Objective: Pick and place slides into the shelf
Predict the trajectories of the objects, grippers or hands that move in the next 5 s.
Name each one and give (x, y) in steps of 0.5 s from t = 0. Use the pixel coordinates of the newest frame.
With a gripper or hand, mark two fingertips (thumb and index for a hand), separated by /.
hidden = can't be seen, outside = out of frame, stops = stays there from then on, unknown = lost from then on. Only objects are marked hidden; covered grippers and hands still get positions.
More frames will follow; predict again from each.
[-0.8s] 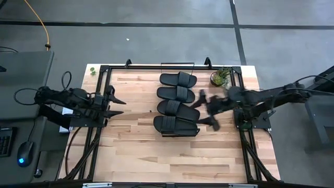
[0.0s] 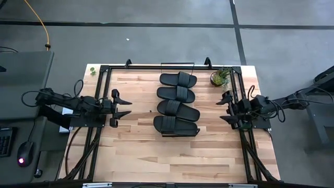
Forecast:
robot's right gripper: (219, 117)/(216, 104) (219, 116)/(215, 104) (213, 116)/(210, 104) (206, 119)/(205, 108) stops

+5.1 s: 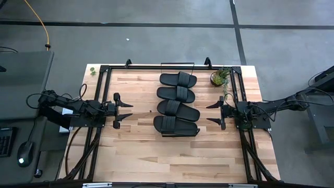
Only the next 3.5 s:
human hand: outside outside outside outside (1, 183)/(6, 173) (11, 159)/(20, 148) stops

